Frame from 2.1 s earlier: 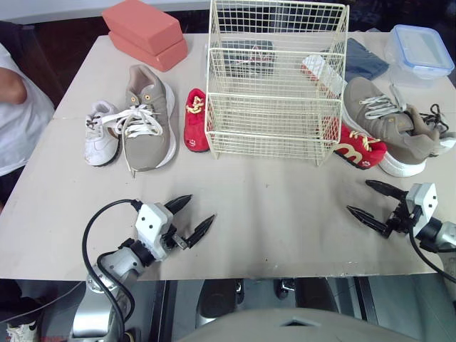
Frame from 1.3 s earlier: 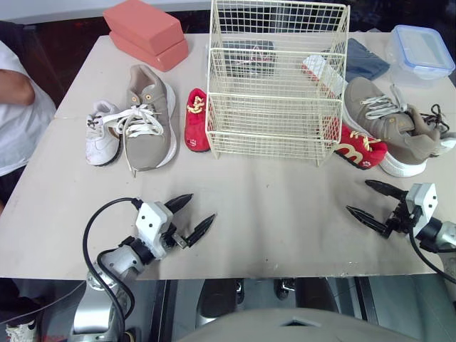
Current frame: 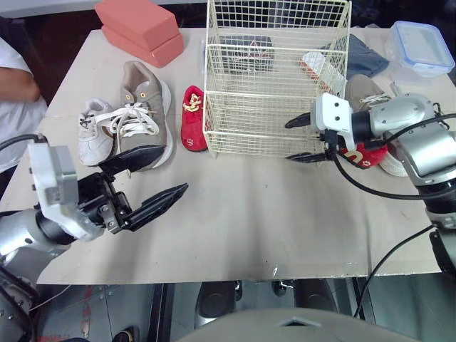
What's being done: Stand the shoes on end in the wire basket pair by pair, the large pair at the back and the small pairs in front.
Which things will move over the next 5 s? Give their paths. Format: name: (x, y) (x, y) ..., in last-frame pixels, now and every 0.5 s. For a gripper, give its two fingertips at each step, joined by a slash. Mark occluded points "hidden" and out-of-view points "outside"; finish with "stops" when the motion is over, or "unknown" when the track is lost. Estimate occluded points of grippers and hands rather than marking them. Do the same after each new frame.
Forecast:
cream wire basket: (276, 78) (266, 79) (269, 79) (272, 80) (276, 80) (278, 81) (280, 81) (276, 80) stops
large taupe sneaker: (389, 127) (389, 127) (389, 127) (389, 127) (389, 127) (389, 127) (389, 127) (389, 127) (389, 127) (385, 122) (395, 80)
left gripper: (167, 146)/(188, 184) (170, 143)/(192, 182) (173, 141)/(193, 181) (173, 141)/(193, 181) (173, 141)/(193, 180) (180, 135)/(199, 175) (199, 119)/(217, 163) (242, 112)/(254, 165) (245, 117)/(260, 162) (248, 118)/(262, 162) (246, 117)/(258, 161)
right gripper: (284, 127)/(285, 158) (286, 135)/(286, 143) (282, 137)/(282, 144) (281, 136)/(281, 146) (281, 135)/(281, 149) (310, 125)/(302, 146) (382, 103)/(356, 133) (444, 133)/(410, 147) (435, 143)/(399, 148) (423, 139)/(404, 142) (413, 138)/(409, 139)

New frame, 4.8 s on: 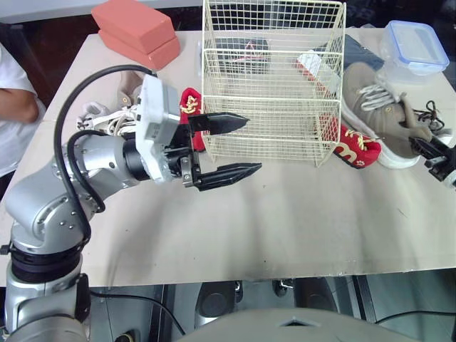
large taupe sneaker: (383, 117) (413, 25) (318, 78) (282, 104) (279, 111) (255, 147) (238, 173) (239, 175) (242, 175) (239, 179) (237, 184)
left gripper: (249, 120)/(262, 165) (241, 112)/(252, 157) (220, 101)/(229, 151) (209, 88)/(217, 140) (204, 77)/(211, 132) (226, 103)/(228, 152) (241, 134)/(245, 169) (243, 138)/(247, 165) (247, 133)/(248, 155) (237, 154)/(241, 187) (233, 161)/(238, 197)
right gripper: (413, 138)/(409, 139) outside (353, 98)/(362, 118) (352, 110)/(354, 120) (352, 119)/(350, 123) (325, 146)/(323, 150) (297, 166)/(295, 170) (294, 168)/(292, 172) (299, 168)/(297, 172) (299, 169)/(297, 173) (295, 172)/(293, 175)

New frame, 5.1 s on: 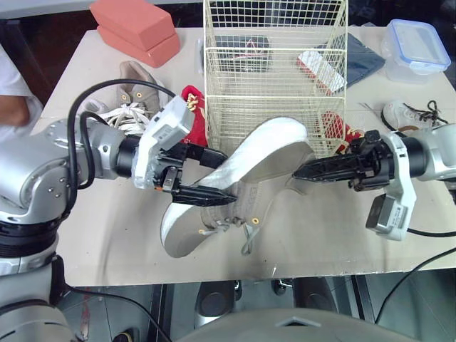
large taupe sneaker: (237, 185) (237, 185) (247, 164) (259, 116) (274, 100) (280, 104) (290, 80) (310, 28) (319, 6) (322, 20) (323, 31)
left gripper: (233, 162)/(237, 198) (232, 166)/(238, 187) (234, 155)/(240, 174) (235, 123)/(241, 140) (244, 112)/(249, 128) (251, 115)/(256, 134) (245, 100)/(252, 127) (227, 67)/(239, 107) (189, 26)/(218, 59) (185, 38)/(214, 73) (186, 47)/(214, 83)
right gripper: (294, 172)/(292, 176) (291, 169)/(289, 172) (313, 75)/(299, 124) (333, 76)/(318, 128) (326, 104)/(312, 141) (312, 108)/(301, 127) (325, 79)/(319, 82) (367, 0)/(362, 0) outside (362, 0)/(358, 0) (355, 3)/(351, 4)

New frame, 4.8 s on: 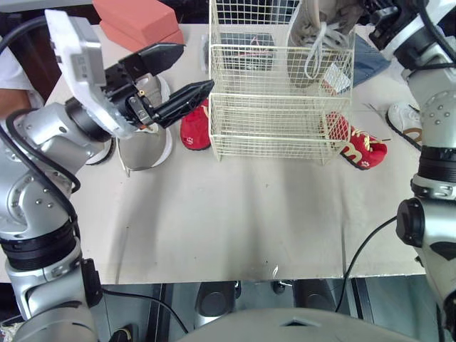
large taupe sneaker: (322, 27) (325, 37) (319, 38) (315, 39) stops
large taupe sneaker: (148, 119) (148, 119) (145, 118) (142, 117) (142, 117) (142, 117) (142, 117) (141, 117) (120, 88) (127, 28) (202, 7)
left gripper: (186, 46)/(214, 81) (187, 48)/(214, 85) (180, 49)/(208, 82) (163, 53)/(191, 80) (103, 72)/(130, 80) (99, 94)/(119, 94) (124, 109)/(133, 110) (128, 109)/(131, 113) (95, 70)/(98, 74) (46, 11)/(51, 14) outside
right gripper: (356, 0)/(353, 0) (354, 7)/(348, 10) (369, 12)/(348, 26) (371, 25)/(339, 50) (319, 69)/(296, 111) (296, 91)/(277, 138) (294, 93)/(274, 141) (294, 92)/(273, 141) (297, 84)/(275, 133) (315, 64)/(287, 111) (341, 48)/(305, 91)

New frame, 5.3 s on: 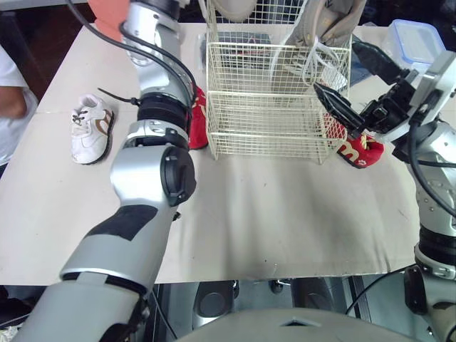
large taupe sneaker: (234, 6) (254, 13) (251, 25) (249, 34) (249, 41) stops
left gripper: outside (235, 0)/(239, 0) (229, 0)/(234, 0) (229, 0)/(237, 0) (212, 0)/(250, 10) (217, 0)/(243, 5) (221, 0)/(236, 1) (224, 4)/(242, 11) (230, 15)/(261, 37) (246, 81)/(265, 115) (253, 111)/(264, 148)
right gripper: (352, 43)/(313, 83) (361, 38)/(321, 78) (361, 39)/(321, 77) (363, 36)/(321, 75) (362, 42)/(321, 79) (359, 45)/(319, 82) (355, 47)/(316, 85) (362, 59)/(322, 94) (379, 85)/(340, 114) (385, 132)/(355, 152) (376, 151)/(362, 162)

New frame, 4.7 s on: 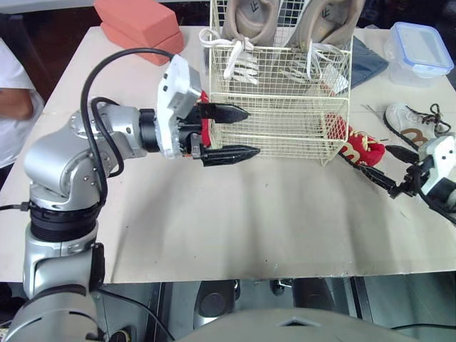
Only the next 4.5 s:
small red shoe: (353, 143) (350, 142) (393, 69) (311, 124) (270, 154) (279, 135) (295, 108) (309, 83) (312, 69) (316, 54)
left gripper: (250, 115)/(261, 150) (254, 108)/(266, 147) (244, 100)/(255, 138) (243, 75)/(251, 120) (257, 126)/(257, 153) (266, 123)/(267, 142) (273, 103)/(278, 116) (277, 86)/(286, 96) (268, 80)/(282, 101) (260, 75)/(278, 106)
right gripper: (385, 147)/(357, 165) (370, 153)/(365, 160) (414, 107)/(408, 112) (350, 131)/(347, 134) (310, 146)/(308, 150) (316, 127)/(308, 135) (330, 101)/(314, 114) (341, 77)/(320, 93) (341, 62)/(326, 74) (341, 47)/(332, 55)

